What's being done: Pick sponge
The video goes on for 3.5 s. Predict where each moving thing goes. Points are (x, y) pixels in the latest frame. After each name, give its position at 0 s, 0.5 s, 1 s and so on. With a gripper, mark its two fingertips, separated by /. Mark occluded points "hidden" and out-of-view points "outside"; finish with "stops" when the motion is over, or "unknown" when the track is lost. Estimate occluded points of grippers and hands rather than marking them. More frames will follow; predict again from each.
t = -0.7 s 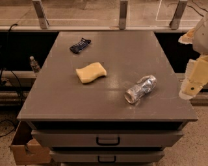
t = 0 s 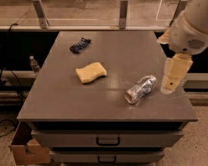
yellow sponge: (91, 73) (91, 73) (91, 73) (91, 73) (91, 73) (91, 70) (92, 60) (94, 53)
robot gripper: (166, 92)/(158, 41) (135, 86)/(121, 45) (115, 83)/(97, 48) (103, 83)/(84, 52) (96, 85)/(81, 61) (91, 79)/(83, 65) (91, 69)/(85, 56) (93, 61)/(87, 49)

